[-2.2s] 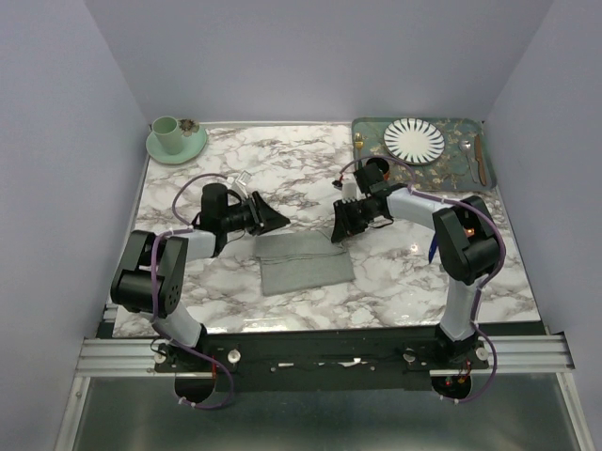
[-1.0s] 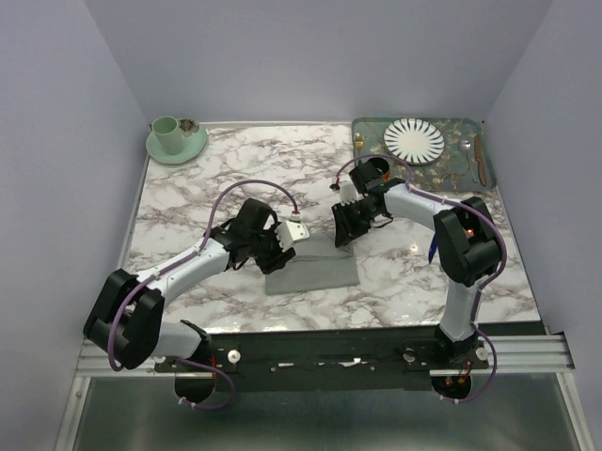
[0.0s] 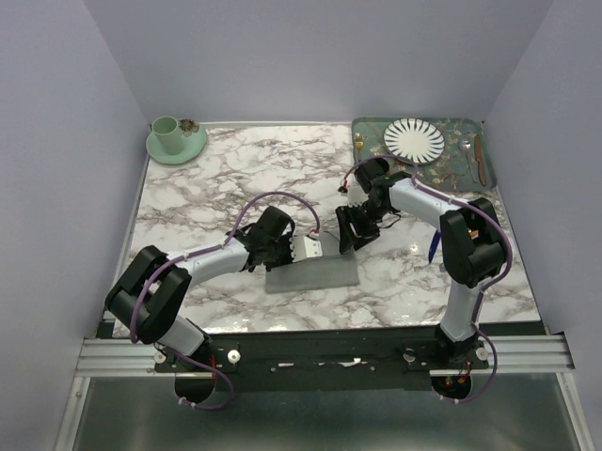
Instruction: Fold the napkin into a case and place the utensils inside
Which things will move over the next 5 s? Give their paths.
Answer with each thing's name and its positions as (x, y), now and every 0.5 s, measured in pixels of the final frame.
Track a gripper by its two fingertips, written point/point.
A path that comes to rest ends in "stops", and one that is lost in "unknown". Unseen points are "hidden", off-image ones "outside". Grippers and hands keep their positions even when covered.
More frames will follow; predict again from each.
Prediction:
robot's left gripper: (284, 257)/(285, 261) (288, 256)/(288, 256) (294, 265)/(294, 265) (291, 255)/(292, 264) (292, 251)/(292, 263) (290, 247)/(290, 258) (291, 253)/(291, 253) (295, 253)/(295, 253) (292, 245)/(290, 258) (290, 251)/(290, 252) (293, 252)/(293, 252)
robot's right gripper: (341, 251)/(355, 249) (343, 261)/(357, 260) stops

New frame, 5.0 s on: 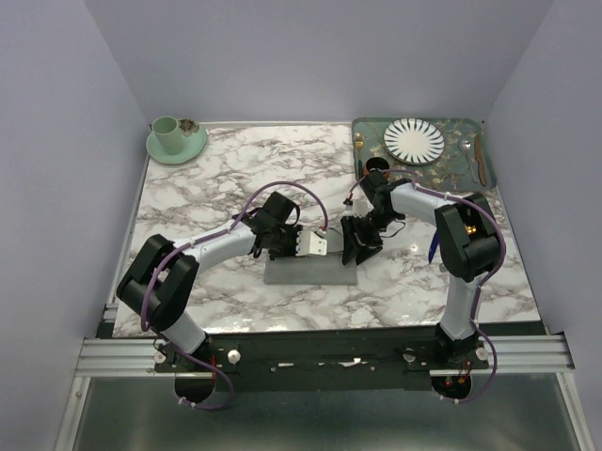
robot's left gripper: (293, 253)/(293, 253) (290, 261)/(290, 261) (292, 259)/(292, 259) (289, 251)/(290, 262) (310, 227)/(319, 228) (296, 232)/(300, 228) (274, 226)/(279, 220) (314, 224)/(314, 223) (339, 219)/(339, 219) (338, 231)/(338, 231) (332, 230)/(332, 230)
robot's right gripper: (344, 262)/(356, 263) (348, 260)/(360, 260) (344, 229)/(352, 230) (348, 254)/(349, 254) (348, 253)/(349, 253) (349, 248)/(351, 247) (348, 245)/(350, 244) (345, 246)/(346, 245) (343, 247)/(344, 246) (329, 234)/(333, 233) (326, 255)/(328, 258)

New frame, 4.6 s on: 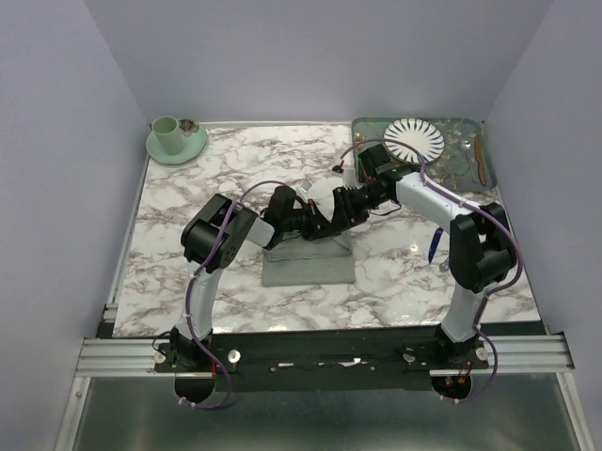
grey cloth napkin: (308, 257) (304, 257) (302, 257) (302, 259) (301, 261) (301, 261) (301, 261) (301, 262) (302, 267) stops
robot's left gripper: (338, 231)/(338, 231) (332, 230)/(332, 230) (315, 230)/(316, 229) (284, 241)/(285, 240) (273, 225)/(279, 225) (285, 273)/(288, 289) (300, 279)/(299, 294) (304, 291)/(304, 291) (303, 288)/(303, 288) (306, 291)/(305, 302) (308, 291)/(308, 291)
robot's right gripper: (329, 234)/(333, 233) (326, 255)/(328, 258) (323, 254)/(325, 256) (323, 255)/(324, 256) (324, 251)/(326, 253) (326, 238)/(330, 238) (333, 250)/(337, 250) (334, 253)/(337, 253) (336, 258)/(339, 257) stops

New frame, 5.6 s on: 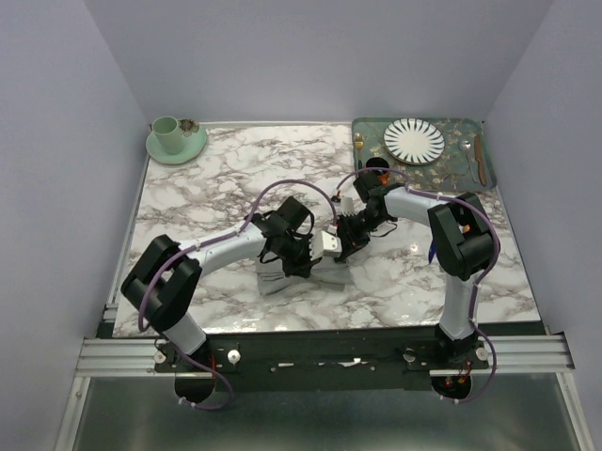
robot's left gripper: (309, 276)/(309, 276) (309, 256)/(309, 256) (306, 257)/(306, 257) (305, 259)/(305, 259) (303, 272)/(303, 272) (306, 273)/(306, 273) (306, 273)/(306, 273) (294, 256)/(298, 256) (252, 240)/(257, 246) (252, 257)/(257, 271) (265, 260)/(270, 275)
robot's right gripper: (337, 259)/(339, 259) (337, 259)/(340, 259) (337, 258)/(343, 257) (343, 234)/(352, 219) (336, 262)/(339, 237) (314, 279)/(313, 256) (312, 271)/(311, 263) (313, 269)/(313, 269) (313, 263)/(313, 263) (311, 263)/(311, 263) (308, 259)/(308, 259)

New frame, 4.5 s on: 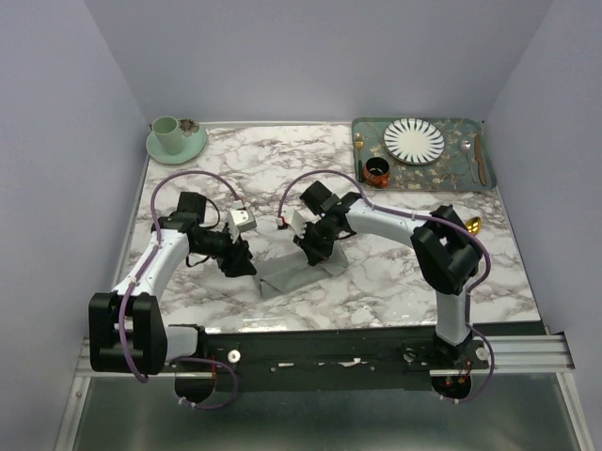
robot's left gripper: (252, 257)/(257, 271) (265, 260)/(270, 275) (268, 259)/(273, 272) (269, 269)/(271, 275) (276, 271)/(278, 282) (287, 276)/(287, 280) (288, 278)/(288, 278) (289, 278)/(289, 278) (293, 269)/(293, 269) stops
robot's right gripper: (311, 263)/(311, 263) (308, 259)/(308, 259) (305, 253)/(305, 253) (305, 257)/(305, 257) (312, 273)/(312, 273) (311, 274)/(311, 274) (306, 261)/(309, 259) (303, 258)/(305, 257) (305, 262)/(306, 261) (307, 261)/(308, 260) (336, 228)/(339, 226)

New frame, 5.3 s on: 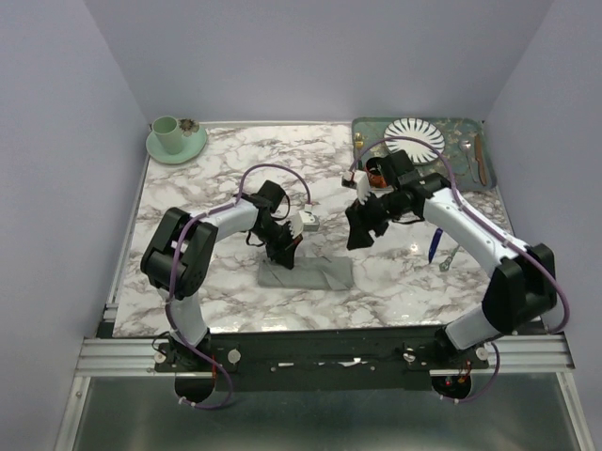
grey cloth napkin: (306, 273) (306, 273) (305, 272) (305, 271) (306, 270) (301, 269) (294, 264) (291, 263) (291, 264) (290, 261) (290, 258)
robot's left gripper: (293, 268)/(293, 268) (293, 268)/(293, 268) (292, 268)/(292, 268) (292, 268)/(292, 268) (291, 268)/(291, 268) (289, 268)/(289, 268) (272, 246)/(276, 250) (283, 241)/(288, 242) (289, 258)/(290, 257) (289, 256)/(289, 255) (286, 249)/(289, 247)
robot's right gripper: (348, 247)/(357, 234) (341, 292)/(343, 267) (331, 282)/(334, 264) (338, 266)/(342, 252) (338, 264)/(339, 261) (334, 255)/(335, 254) (328, 257)/(328, 257) (325, 259)/(325, 259) (324, 260)/(325, 260) (313, 250)/(322, 246) (303, 263)/(311, 268)

